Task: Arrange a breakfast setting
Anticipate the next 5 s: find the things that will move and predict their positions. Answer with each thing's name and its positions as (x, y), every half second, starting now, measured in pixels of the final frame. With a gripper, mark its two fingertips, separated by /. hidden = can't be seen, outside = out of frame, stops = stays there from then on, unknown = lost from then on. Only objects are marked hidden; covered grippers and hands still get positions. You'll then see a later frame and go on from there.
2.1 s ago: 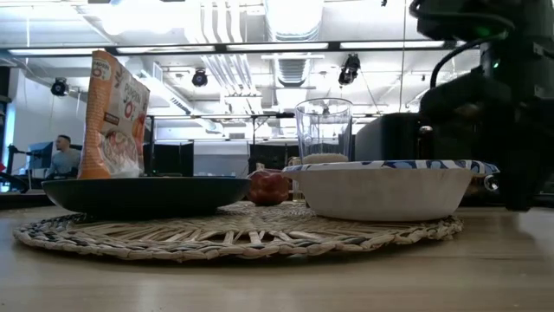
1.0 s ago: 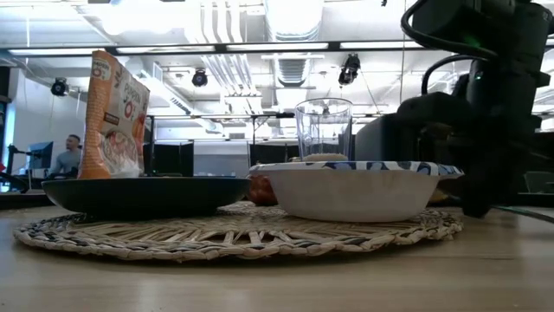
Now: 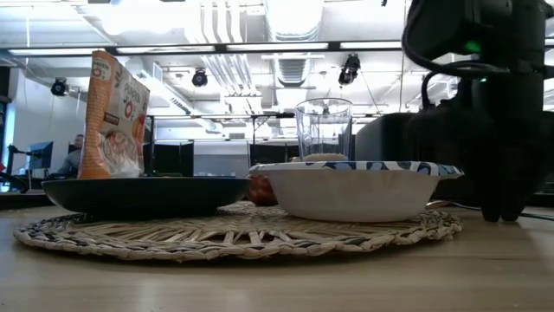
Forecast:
white paper bowl with blue patterned rim: (355, 190) (355, 190) (355, 190) (355, 190) (355, 190) (330, 186) (330, 189) (356, 189) (375, 190) (367, 191) (367, 191)
teal utensil: (497, 211) (500, 192) (504, 172) (497, 185) (481, 202) (460, 173) (457, 203) (476, 215) (497, 216) stops
round woven placemat: (239, 231) (239, 231) (239, 231) (239, 231) (239, 231) (239, 231) (238, 230) (264, 233) (288, 236) stops
black shallow plate: (145, 196) (145, 196) (145, 196) (145, 196) (145, 196) (145, 196) (145, 196) (158, 197) (167, 198) (160, 198) (160, 198)
clear drinking glass: (325, 152) (325, 152) (325, 152) (325, 152) (325, 152) (325, 152) (325, 152) (331, 152) (338, 152) stops
robot's right gripper: (496, 224)/(509, 223) (500, 222)/(503, 221) (487, 169)/(487, 169) (462, 187)/(462, 188) (449, 202)/(449, 203) (419, 173)/(419, 173) (426, 213)/(427, 213) (437, 202)/(451, 214) (430, 191)/(445, 202) (450, 135)/(457, 143) (414, 75)/(410, 83)

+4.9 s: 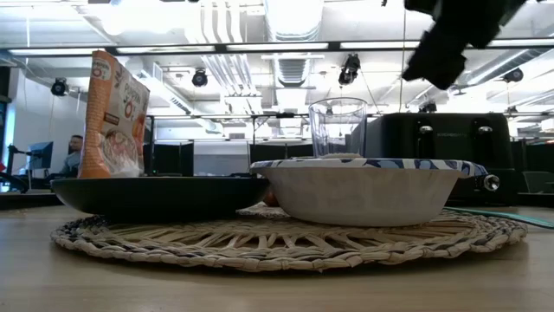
robot's left gripper: outside outside (168, 30)/(168, 30) (171, 86)/(171, 86) (180, 101)/(180, 101) (183, 114)/(183, 114) (199, 114)/(199, 114) (193, 80)/(193, 80) (162, 24)/(162, 24) (153, 28)/(153, 28) (135, 41)/(135, 41)
robot's right gripper: (405, 66)/(401, 76) (429, 76)/(423, 85) (446, 91)/(439, 98) (444, 109)/(439, 114) (429, 118)/(427, 122) stops

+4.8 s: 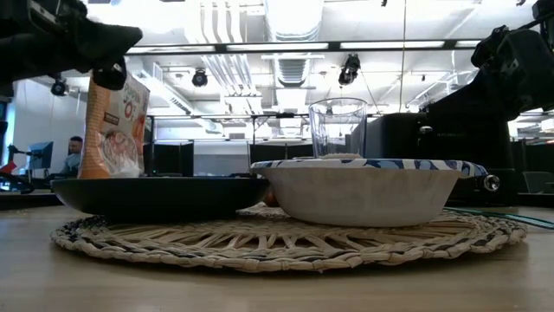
robot's left gripper: (142, 32)/(142, 32) (135, 46)/(135, 46) (132, 33)/(132, 33) stops

